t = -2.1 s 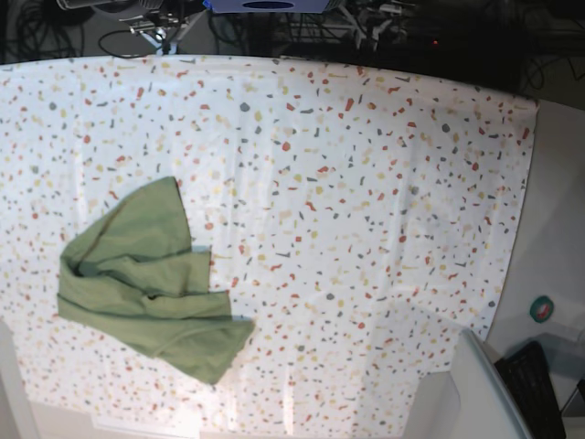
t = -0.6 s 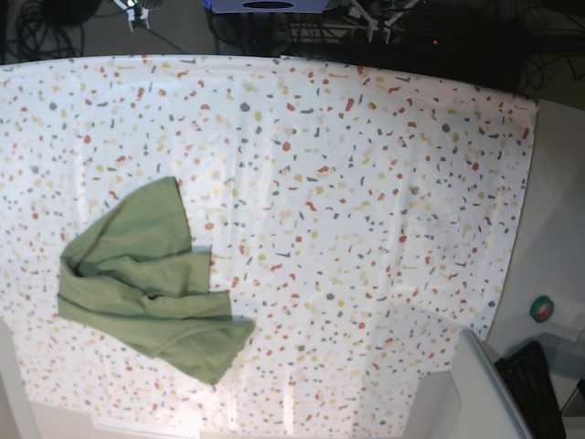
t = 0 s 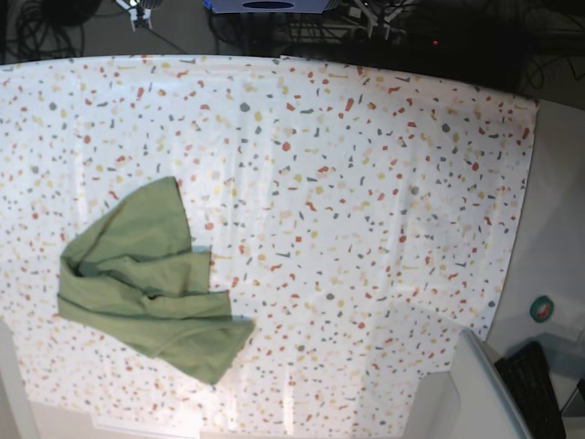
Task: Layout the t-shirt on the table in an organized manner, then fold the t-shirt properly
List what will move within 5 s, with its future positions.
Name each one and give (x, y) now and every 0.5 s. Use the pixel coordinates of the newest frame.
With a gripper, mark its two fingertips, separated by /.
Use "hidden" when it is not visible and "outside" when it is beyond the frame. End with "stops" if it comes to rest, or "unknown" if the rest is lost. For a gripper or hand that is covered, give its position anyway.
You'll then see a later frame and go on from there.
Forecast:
green t-shirt: (149, 284) (149, 284) (149, 284) (149, 284) (149, 284) (149, 284) (149, 284) (149, 284) (149, 284) (157, 281) (179, 274)
robot's left gripper: (381, 1)/outside outside outside outside outside (405, 55)/(405, 55) (410, 127)/(410, 127) (478, 147)/(478, 147) (484, 145)/(484, 146) (485, 142)/(478, 147) (486, 150)/(486, 150)
robot's right gripper: outside outside outside outside outside (40, 116)/(40, 116) (137, 295)/(137, 295) (212, 325)/(196, 329) (229, 319)/(213, 324) (183, 310)/(183, 310) (193, 267)/(193, 268)

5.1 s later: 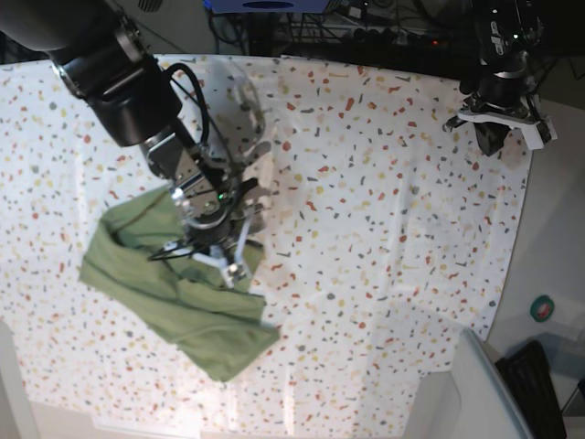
green t-shirt: (183, 273) (238, 229) (238, 229) (238, 229) (238, 229) (238, 229) (216, 236) (186, 240) (182, 240) (178, 236) (171, 223)
robot's left gripper: (487, 149)/(487, 150) (484, 151)/(484, 151) (472, 140)/(472, 140) (385, 175)/(385, 175) (331, 177)/(331, 177) (334, 168)/(334, 168) (342, 172)/(342, 172) (354, 171)/(354, 171) (329, 198)/(329, 198) (288, 199)/(288, 199) (293, 169)/(293, 169)
robot's right gripper: (220, 259)/(220, 259) (295, 265)/(295, 266) (272, 242)/(252, 263) (260, 240)/(241, 259) (256, 254)/(254, 257) (232, 298)/(231, 299) (116, 322)/(114, 322) (53, 262)/(51, 262) (58, 255)/(56, 255) (57, 254)/(55, 254) (38, 209)/(37, 209)

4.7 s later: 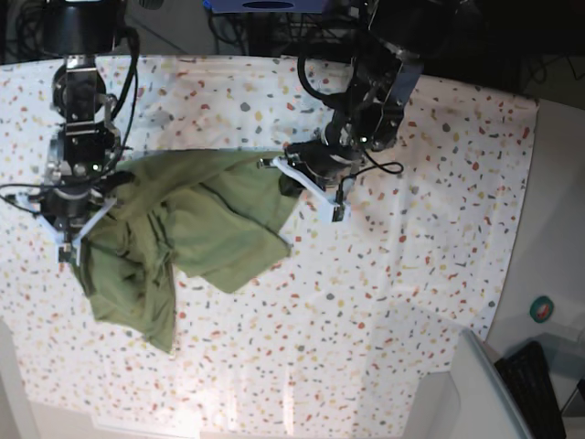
green t-shirt: (175, 233) (169, 216) (167, 211) (165, 211) (165, 211) (165, 211) (161, 212) (171, 218) (201, 231) (208, 224) (210, 216)
robot's left gripper: (290, 183)/(290, 183) (294, 169)/(293, 169) (292, 181)/(292, 181) (302, 179)/(302, 179) (301, 178)/(300, 178) (300, 178)/(300, 178) (255, 227)/(255, 227) (296, 223)/(296, 223) (347, 216)/(347, 216) (345, 205)/(345, 205) (361, 180)/(361, 180)
robot's right gripper: (58, 238)/(56, 238) (36, 206)/(35, 206) (83, 274)/(64, 274) (72, 284)/(48, 282) (82, 271)/(47, 269) (73, 248)/(72, 248) (39, 271)/(38, 271) (39, 319)/(38, 319) (54, 236)/(52, 237) (54, 172)/(53, 172) (47, 172)/(16, 165)

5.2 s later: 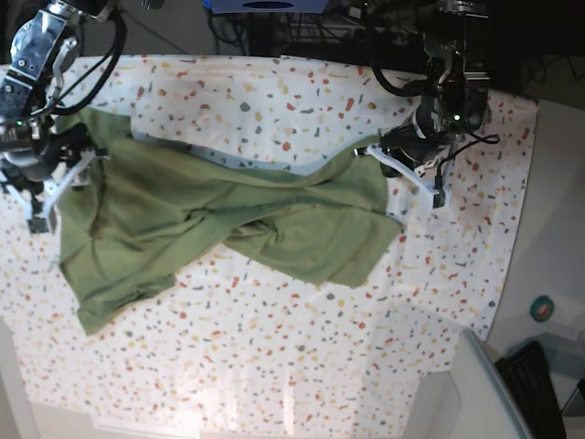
robot's left gripper: (385, 171)/(385, 171) (388, 151)/(369, 160) (416, 133)/(400, 149) (395, 126)/(377, 140) (400, 127)/(382, 140) (401, 126)/(382, 139) (388, 136)/(368, 142) (401, 133)/(383, 143) (372, 149)/(353, 161) (359, 150)/(354, 154) (374, 161)/(373, 162)
robot's right gripper: (77, 193)/(43, 193) (112, 210)/(78, 214) (112, 214)/(79, 217) (107, 240)/(77, 235) (108, 220)/(78, 215) (79, 206)/(74, 205) (76, 206)/(75, 206) (76, 206)/(75, 205) (76, 206)/(75, 206) (75, 206)/(73, 206) (31, 200)/(30, 199)

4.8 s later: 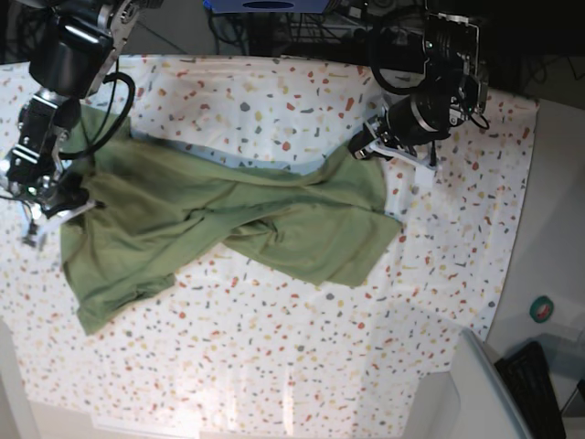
green t-shirt: (211, 214) (209, 201) (209, 201) (204, 199) (203, 198) (209, 197) (209, 197) (209, 197) (205, 195) (206, 224) (170, 331)
robot's left gripper: (356, 153)/(355, 154) (382, 153)/(381, 154) (380, 153)/(379, 153) (380, 153)/(379, 153) (380, 148)/(379, 149) (390, 149)/(389, 150) (393, 149)/(391, 150) (392, 149)/(391, 150) (392, 149)/(391, 150) (389, 224)/(388, 224) (344, 437)/(343, 437)
robot's right gripper: (63, 203)/(62, 203) (33, 189)/(32, 188) (57, 198)/(38, 185) (27, 183)/(9, 168) (31, 160)/(15, 145) (46, 152)/(32, 138) (42, 152)/(31, 137) (50, 151)/(39, 139) (55, 144)/(55, 143) (16, 215)/(16, 214) outside

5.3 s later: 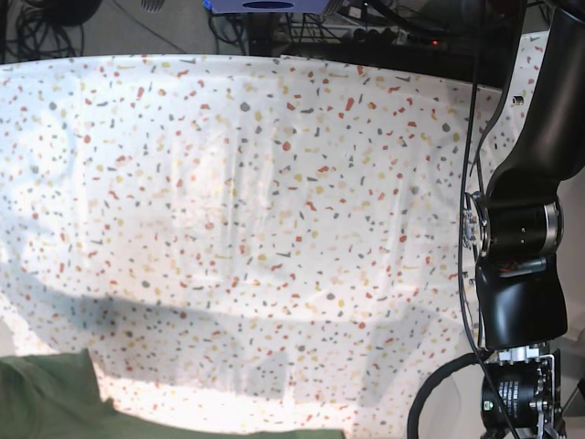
green t-shirt: (119, 419) (186, 338) (212, 277) (220, 272) (222, 271) (223, 284) (223, 293) stops
robot's left gripper: outside (354, 267)/(352, 268) (378, 194)/(376, 194) (408, 216)/(407, 217) (399, 207)/(398, 207) (404, 227)/(403, 228) (406, 234)/(405, 234) (408, 252)/(407, 253) (409, 260)/(409, 260) (432, 263)/(411, 289) (465, 206)/(445, 235)
robot's right gripper: outside (26, 265)/(25, 265) (44, 188)/(43, 188) (56, 209)/(56, 209) (53, 216)/(52, 215) (60, 253)/(59, 252) (59, 263)/(58, 263) (61, 277)/(60, 277) (64, 276)/(64, 275) (70, 288)/(50, 270) (10, 246)/(0, 221)

